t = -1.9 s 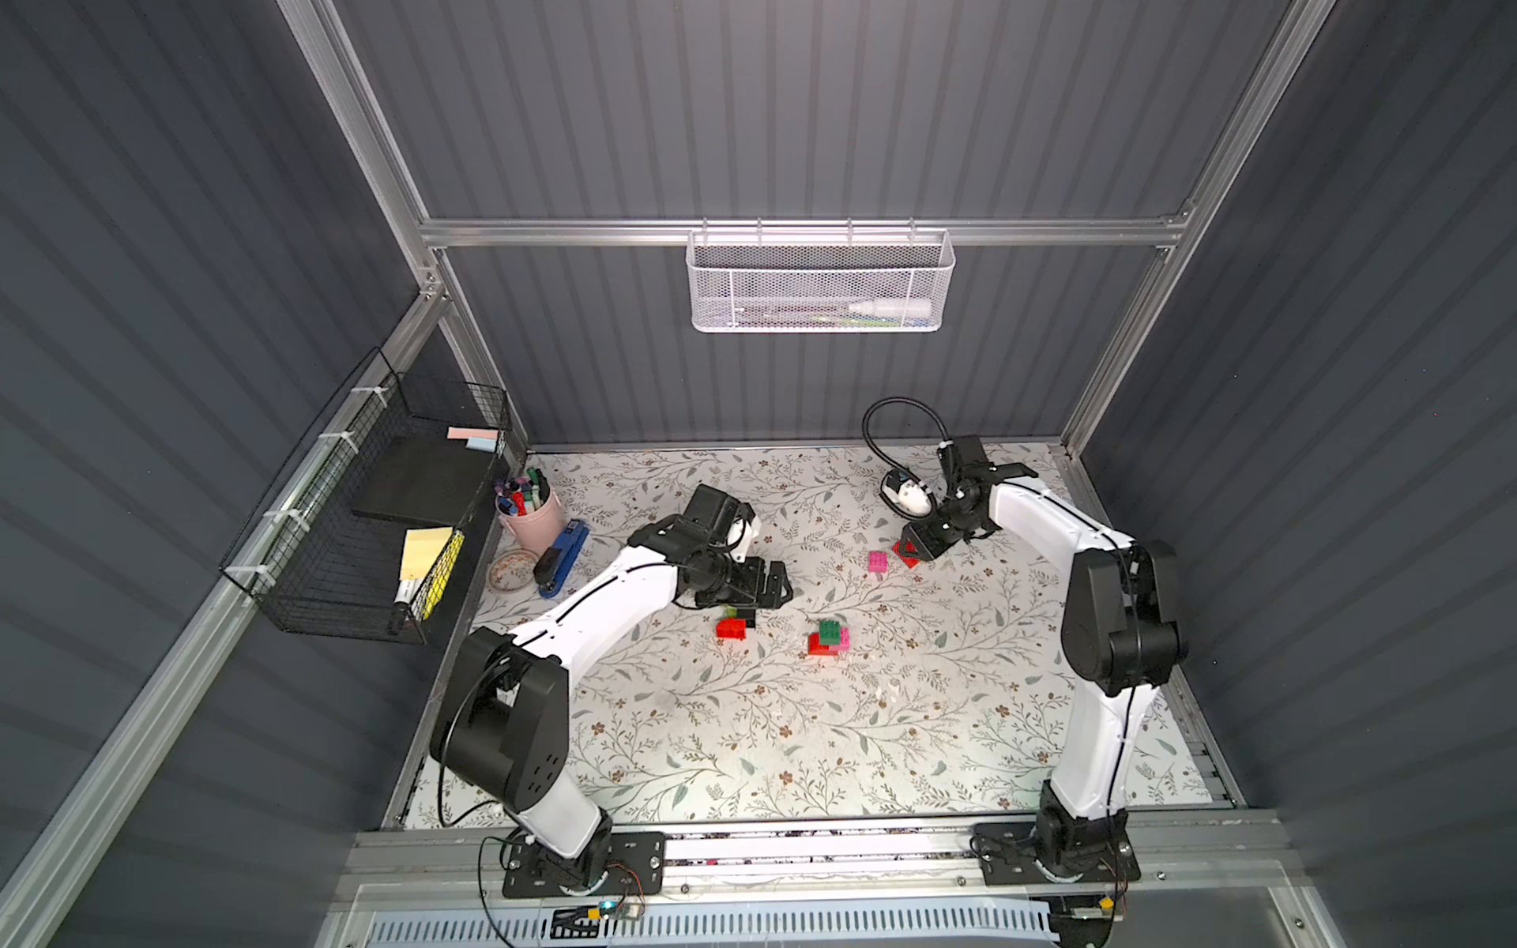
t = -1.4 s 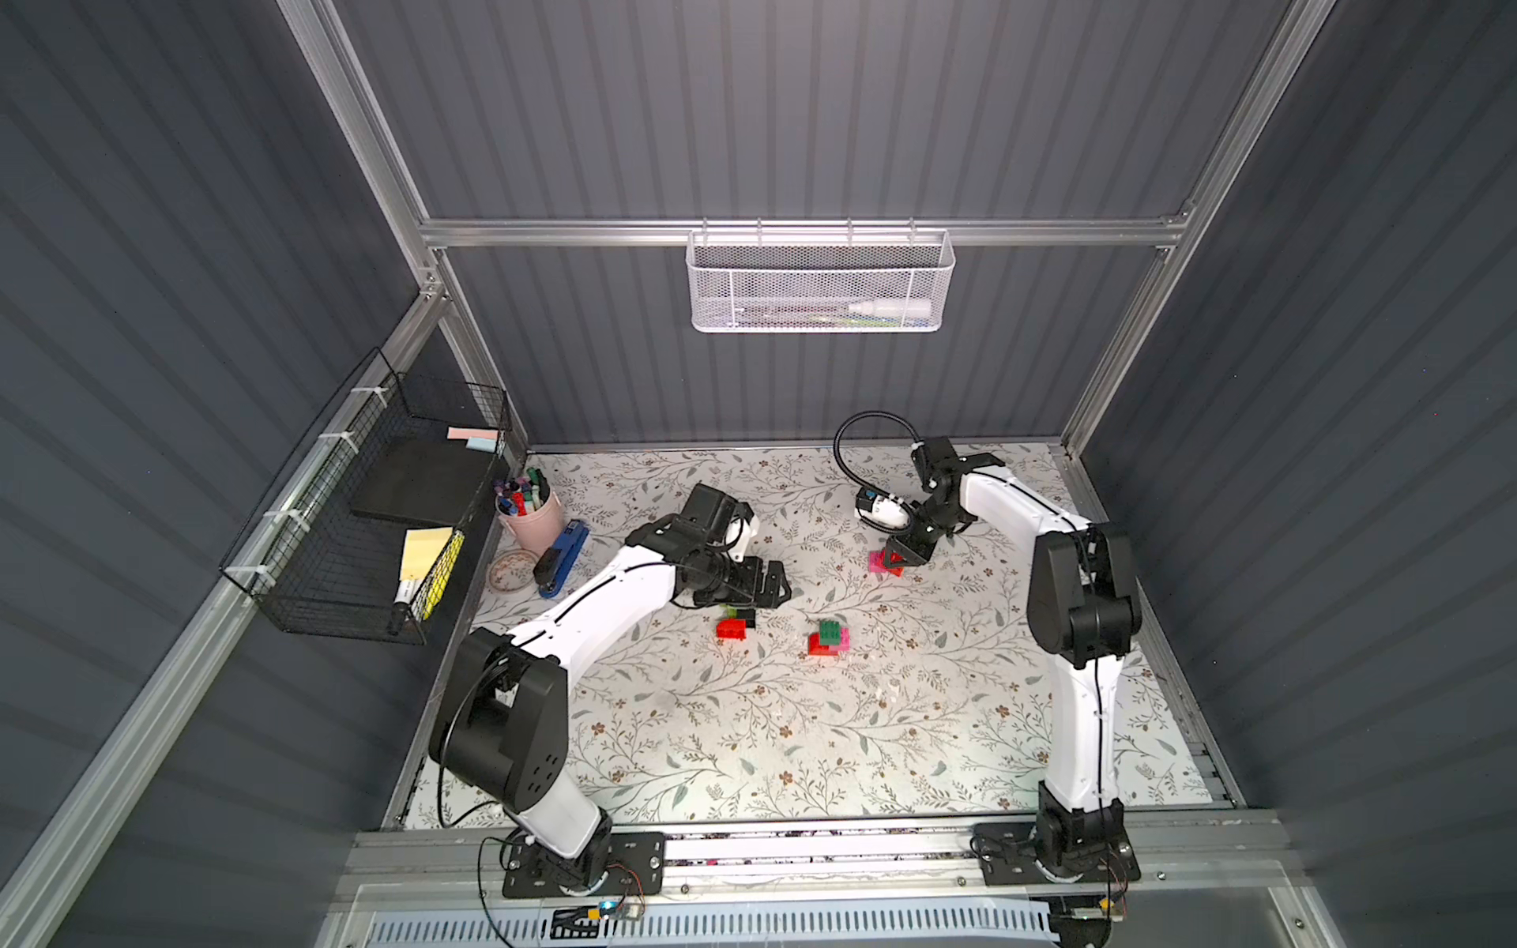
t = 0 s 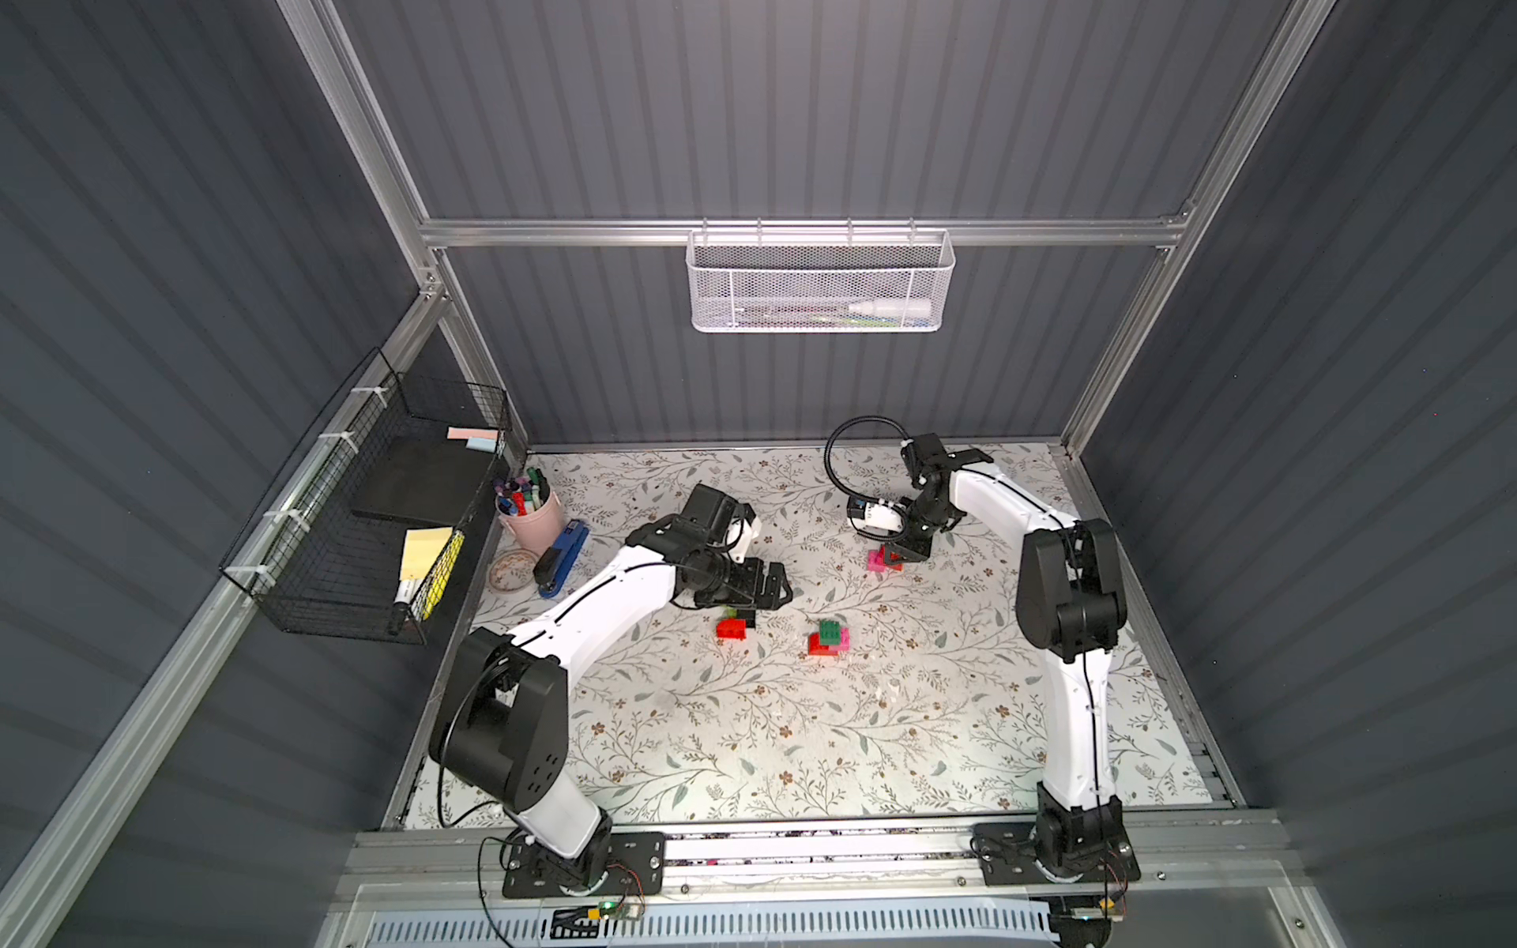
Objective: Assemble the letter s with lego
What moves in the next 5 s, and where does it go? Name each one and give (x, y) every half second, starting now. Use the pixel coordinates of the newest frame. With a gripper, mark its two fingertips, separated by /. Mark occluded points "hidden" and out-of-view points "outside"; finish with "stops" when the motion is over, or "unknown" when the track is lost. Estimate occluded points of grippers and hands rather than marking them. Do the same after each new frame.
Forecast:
red lego brick: (889, 557) (887, 558) (888, 560) (889, 562) (889, 562) (895, 571) (906, 588) (912, 596) (910, 595) (910, 592) (903, 571)
robot's right gripper: (885, 562)/(888, 548) (883, 572)/(884, 556) (881, 574)/(884, 556) (880, 568)/(884, 551) (879, 567)/(883, 554) (888, 569)/(891, 556) (909, 595)/(913, 583) (902, 599)/(907, 584) (903, 601)/(908, 585) (903, 598)/(907, 585) (896, 575)/(899, 562)

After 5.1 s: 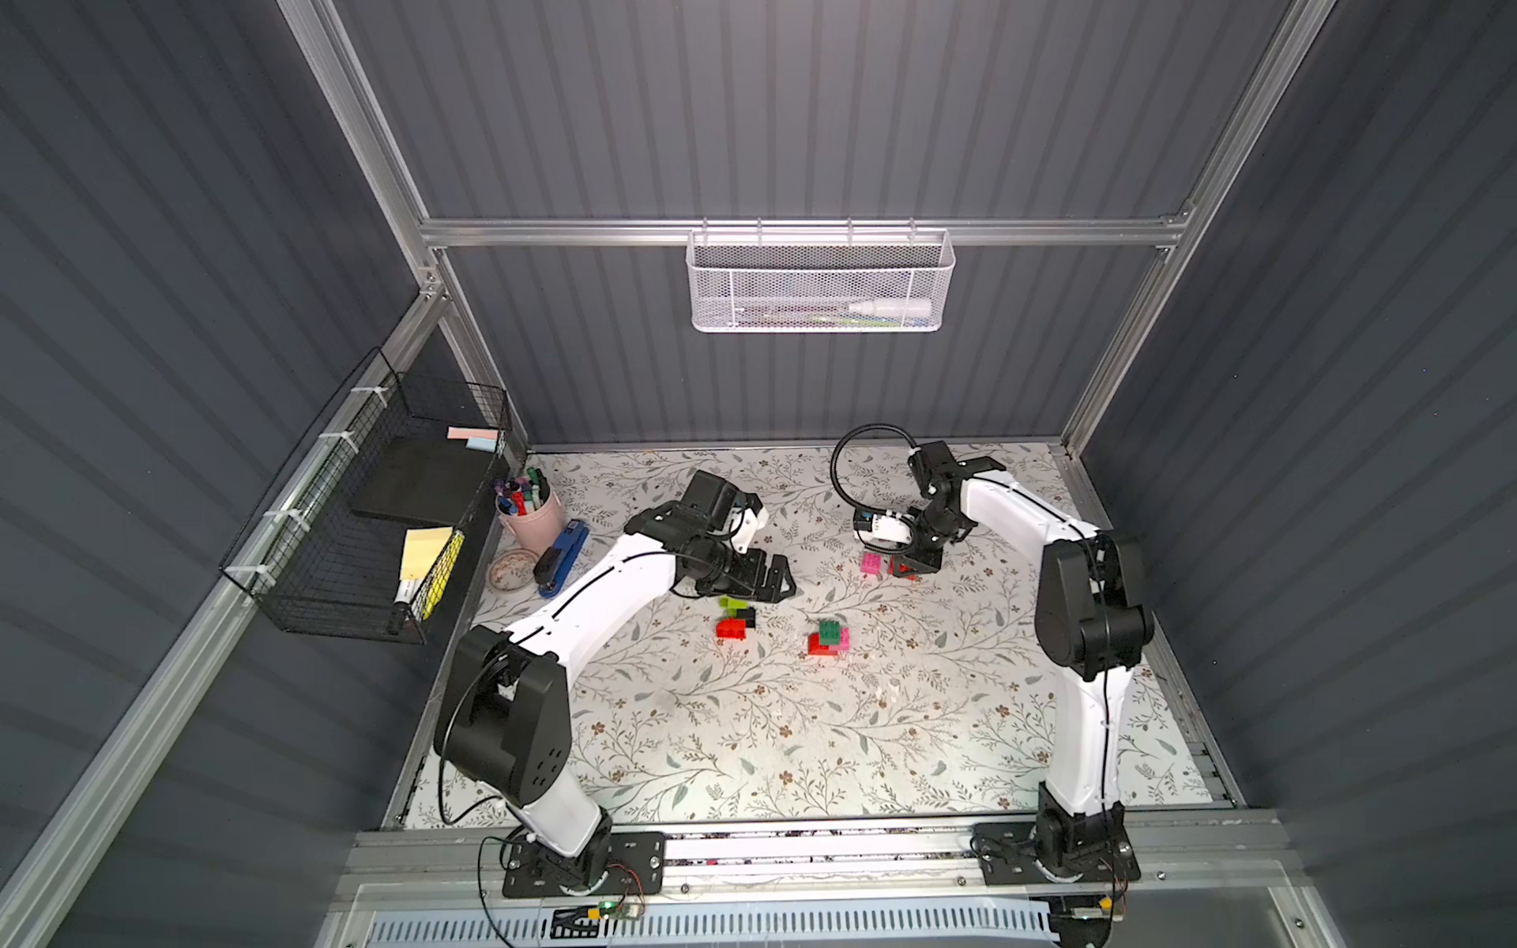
red lego brick: (901, 566) (892, 560) (884, 555) (883, 555) (882, 555) (881, 556) (875, 558) (856, 564) stops
robot's left gripper: (743, 587)/(792, 590) (741, 585)/(791, 588) (741, 585)/(791, 588) (744, 586)/(793, 589) (745, 586)/(794, 589) (744, 588)/(793, 591) (744, 592)/(792, 596) (744, 590)/(792, 595) (750, 576)/(796, 585) (784, 553)/(814, 579) (819, 550)/(834, 580)
robot's right gripper: (895, 573)/(897, 560) (879, 566)/(879, 552) (879, 563)/(879, 549) (878, 565)/(879, 552) (879, 565)/(879, 552) (878, 566)/(877, 552) (875, 567)/(873, 553) (854, 573)/(852, 559) (855, 569)/(852, 542) (874, 551)/(886, 521) (880, 570)/(906, 551)

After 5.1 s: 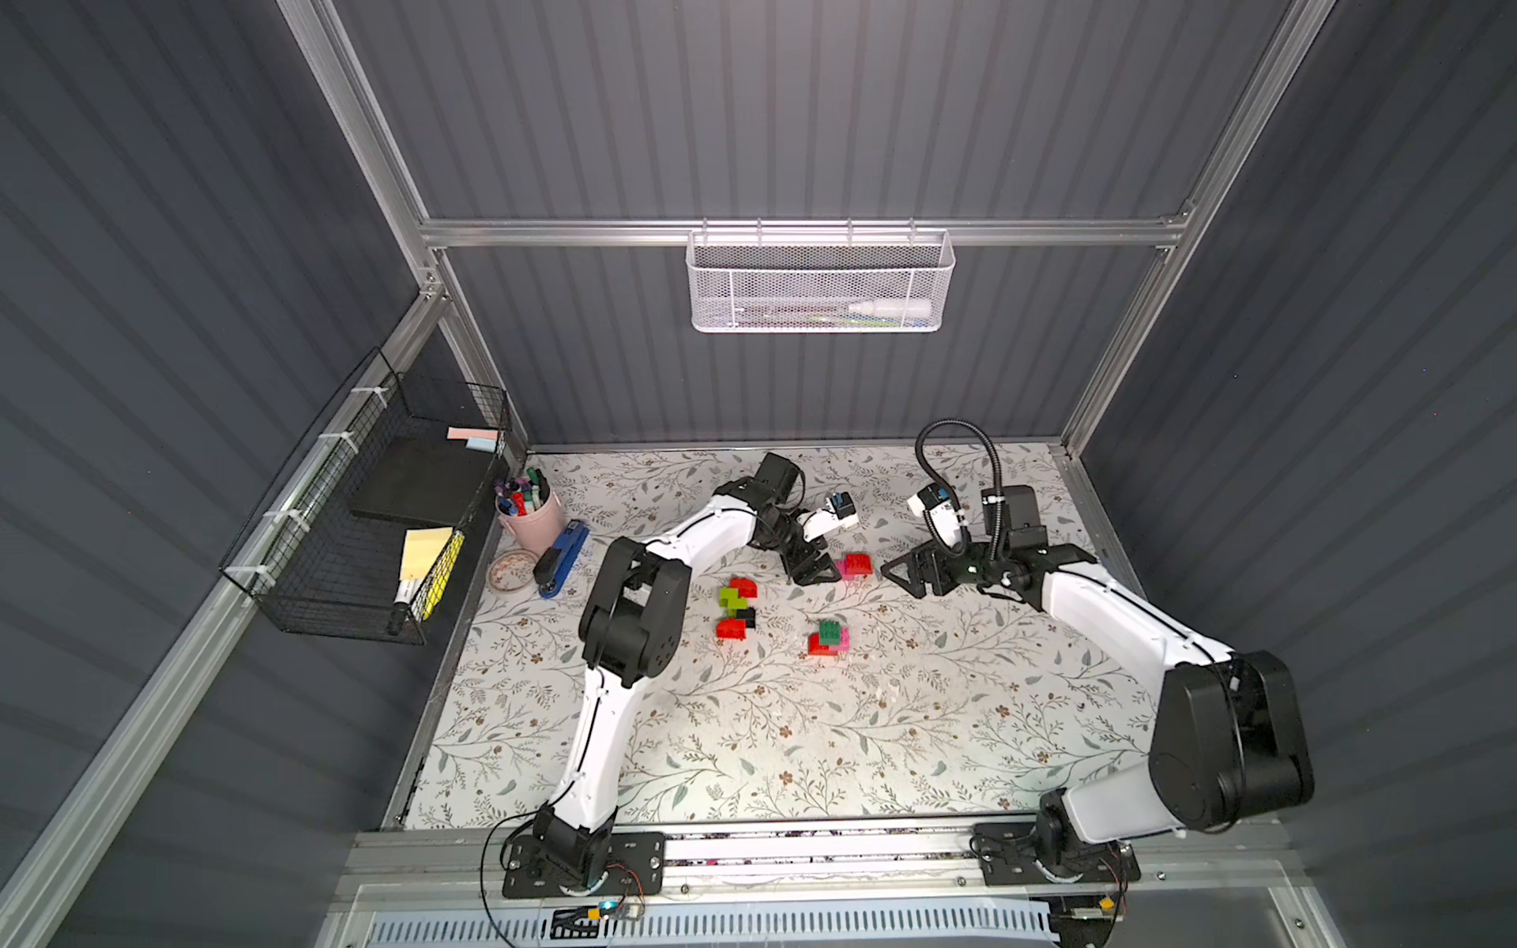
red lego brick: (856, 564) (860, 566) (860, 566) (858, 566) (847, 582) (836, 598) (825, 614) (826, 618) stops
small pink lego brick: (844, 571) (849, 574) (849, 574) (846, 574) (835, 589) (824, 605) (813, 621) stops
robot's left gripper: (827, 548)/(840, 578) (848, 565)/(854, 586) (851, 566)/(856, 579) (849, 567)/(854, 580) (838, 567)/(841, 582) (819, 607)/(821, 623) (816, 615)/(818, 632) (820, 616)/(821, 633) stops
robot's right gripper: (883, 570)/(910, 554) (896, 583)/(926, 573) (901, 584)/(930, 574) (895, 590)/(921, 587) (866, 612)/(885, 626) (837, 625)/(851, 643) stops

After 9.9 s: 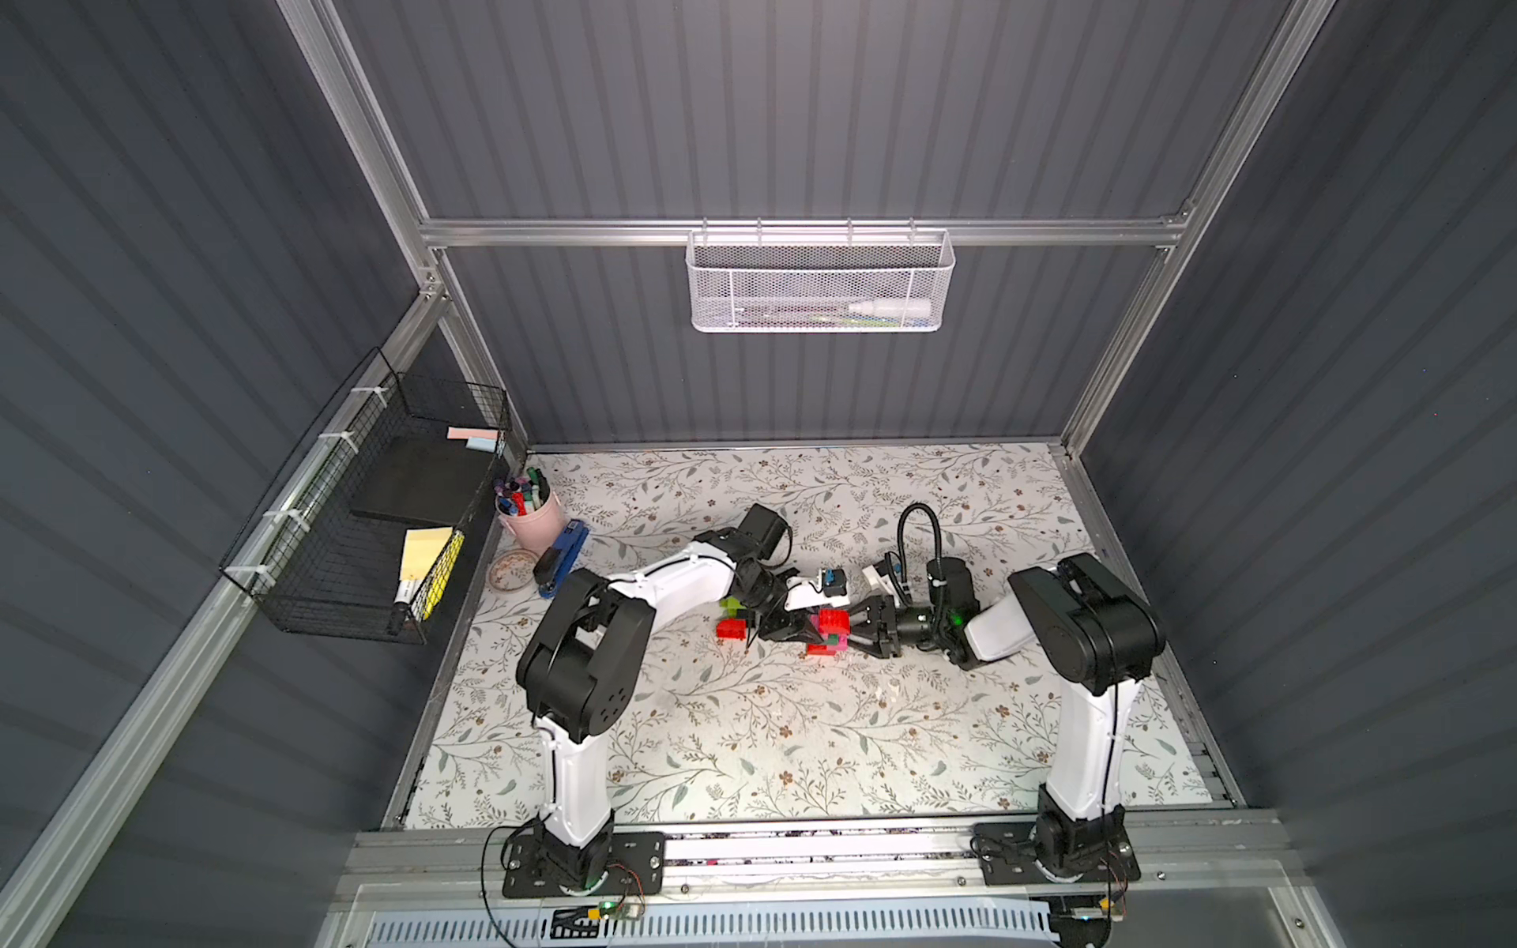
robot's left gripper: (823, 621)/(822, 642) (822, 620)/(821, 642) (823, 620)/(822, 645) (824, 619)/(823, 646) (823, 617)/(821, 654) (808, 598)/(810, 643) (798, 609)/(802, 654) (796, 612)/(799, 658) (796, 613)/(799, 659) (794, 614)/(798, 659) (782, 602)/(790, 648)
robot's right gripper: (834, 629)/(839, 641) (834, 628)/(839, 641) (834, 627)/(839, 641) (842, 627)/(847, 642) (860, 636)/(870, 643) (852, 644)/(870, 623) (834, 658)/(852, 625) (826, 655)/(839, 627) stops

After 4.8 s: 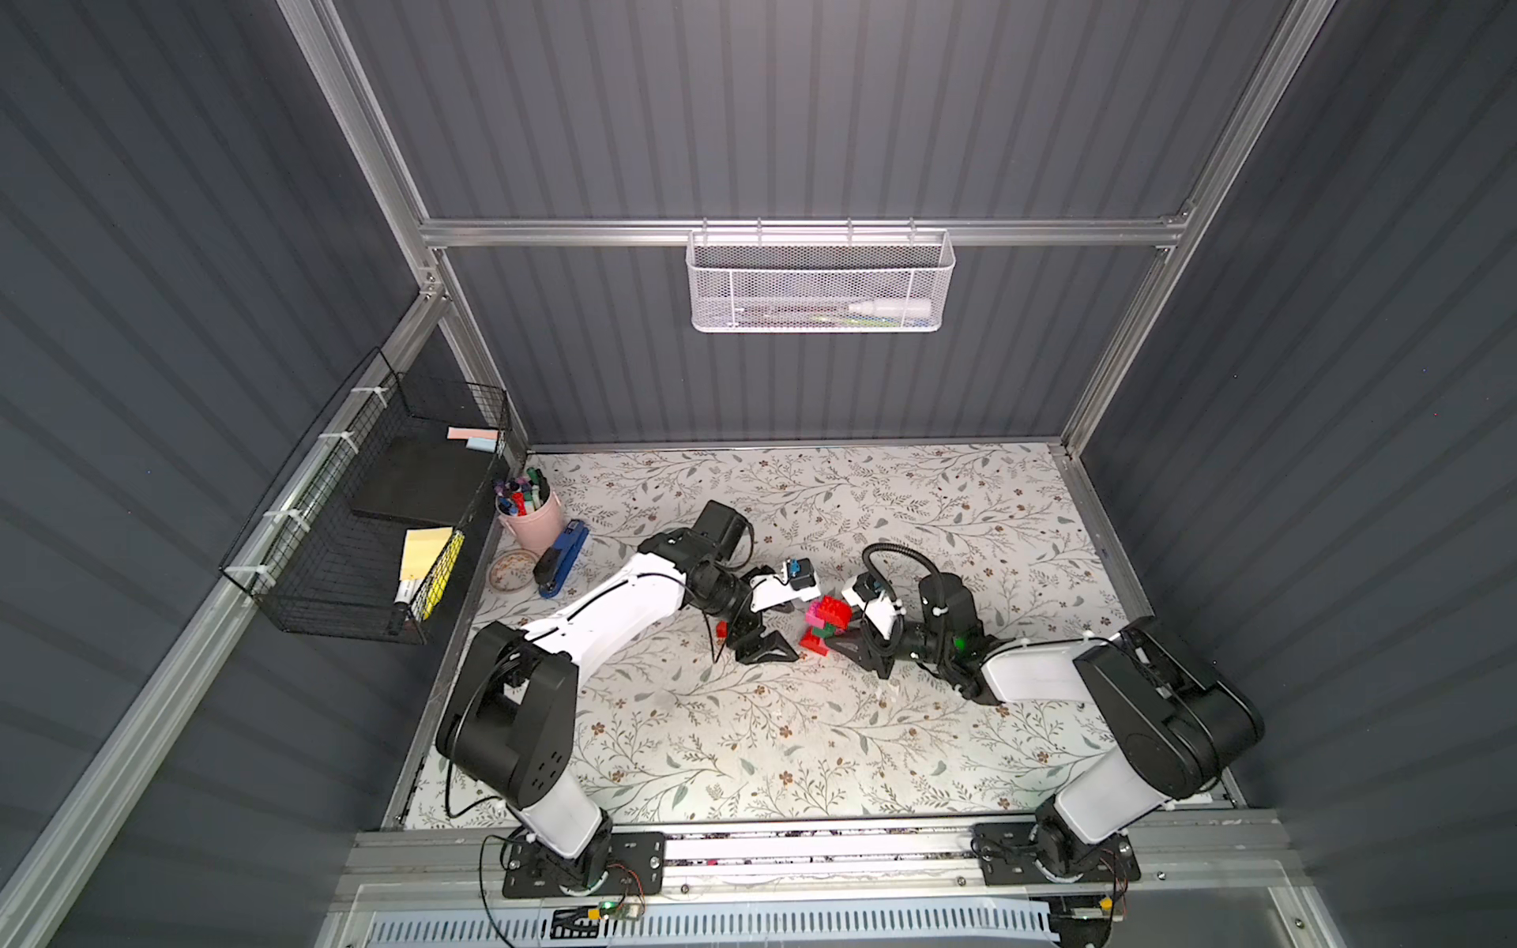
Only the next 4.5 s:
red lego brick: (832, 609) (815, 597) (813, 590) (815, 585) (808, 583) (808, 588) stops
robot's left gripper: (791, 612)/(795, 657) (773, 585)/(787, 632) (769, 586)/(785, 633) (764, 587)/(782, 634) (764, 584)/(782, 632) (764, 584)/(783, 633) (764, 585)/(783, 633) (709, 568)/(749, 601) (615, 605)/(670, 609) (613, 600)/(666, 601)
robot's right gripper: (827, 642)/(833, 628) (816, 633)/(822, 625) (813, 623)/(817, 624) (813, 612)/(817, 617) (813, 607)/(818, 615) (813, 609)/(821, 619) (809, 616)/(830, 619) (835, 580)/(865, 574) (943, 566)/(997, 556) (970, 571)/(1024, 570)

